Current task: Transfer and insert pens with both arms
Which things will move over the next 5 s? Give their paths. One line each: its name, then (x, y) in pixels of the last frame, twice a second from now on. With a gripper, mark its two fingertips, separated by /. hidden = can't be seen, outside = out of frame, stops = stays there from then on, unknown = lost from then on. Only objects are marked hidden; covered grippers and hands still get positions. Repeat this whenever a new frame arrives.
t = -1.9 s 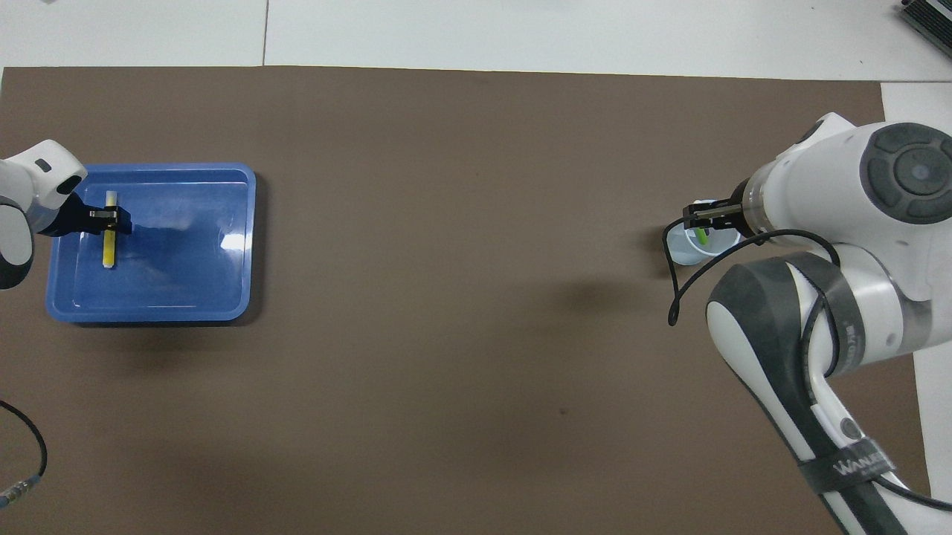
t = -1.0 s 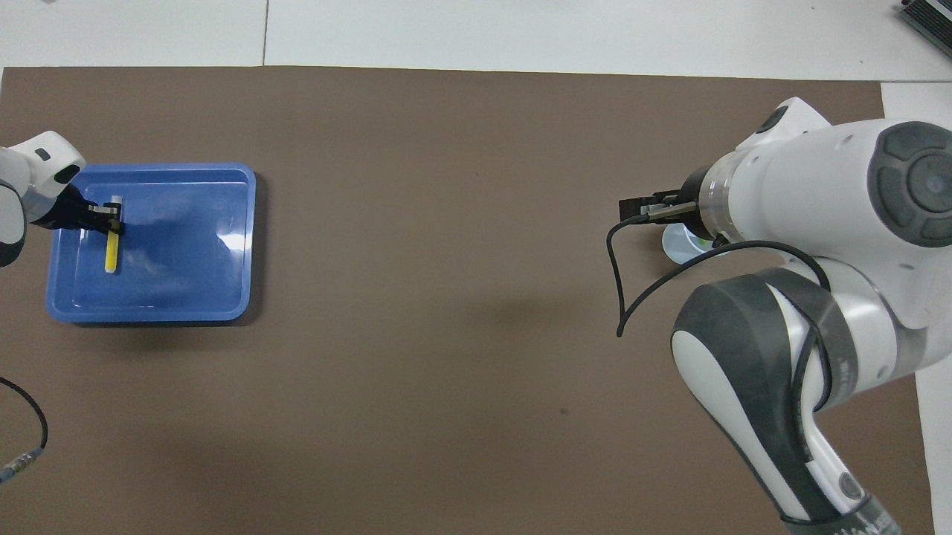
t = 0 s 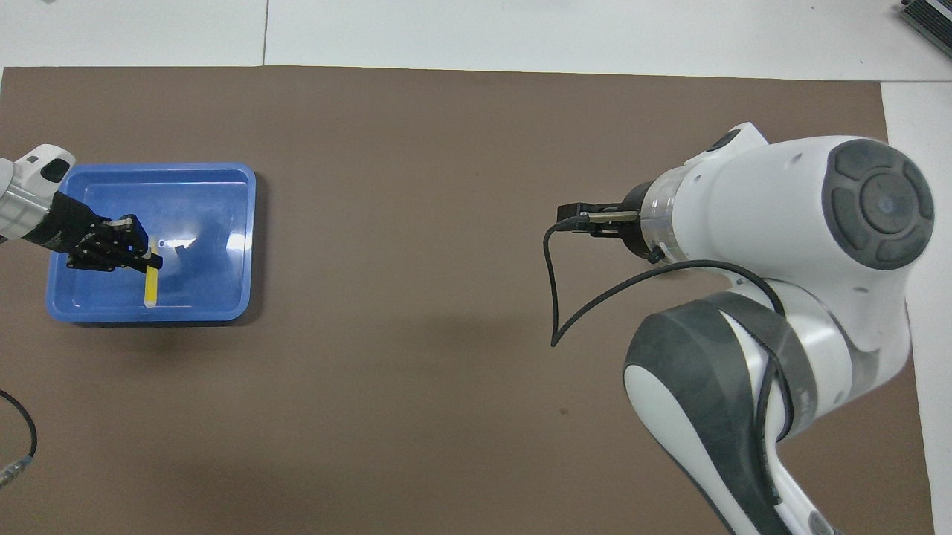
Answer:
yellow pen: (152, 273) (180, 268) (216, 253) (253, 235) (302, 220) (343, 212) (361, 211) (373, 212) (376, 213) (390, 208) (437, 199)
robot's left gripper: (157, 262)/(149, 267) (183, 259)/(176, 266) (224, 244)/(219, 253) (261, 230)/(257, 240) (317, 215)/(313, 225) (357, 208)/(354, 218) (379, 206)/(376, 217) (387, 211)/(384, 222) (386, 212)/(383, 224) (388, 210)/(384, 222) (363, 186)/(340, 248)
robot's right gripper: (628, 226)/(569, 222) (566, 236)/(512, 211) (488, 236)/(441, 198) (450, 237)/(405, 200) (414, 245)/(370, 207) (404, 242)/(364, 207) (403, 239)/(363, 207) (404, 228)/(372, 208) (397, 220)/(385, 213) (399, 217)/(388, 211) (439, 202)/(427, 199)

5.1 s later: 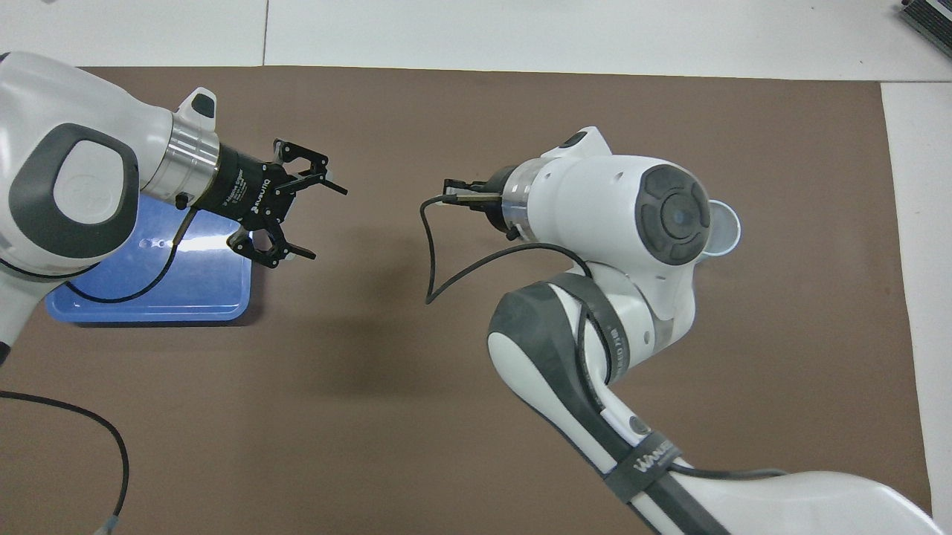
yellow pen: (460, 195) (573, 182) (676, 185) (724, 208) (713, 235) (705, 246) stops
robot's left gripper: (343, 191)/(315, 250) (292, 207)/(242, 245) (249, 212)/(186, 215) (192, 203)/(118, 202) (148, 229)/(67, 230) stops
robot's right gripper: (467, 196)/(455, 194) (576, 177)/(564, 178) (710, 168)/(698, 172) (744, 200)/(733, 203) (742, 224)/(730, 226) (760, 223)/(715, 235) (776, 206)/(719, 221) (792, 204)/(731, 216) (855, 199)/(778, 210) (857, 201)/(778, 212) (880, 213)/(799, 223)

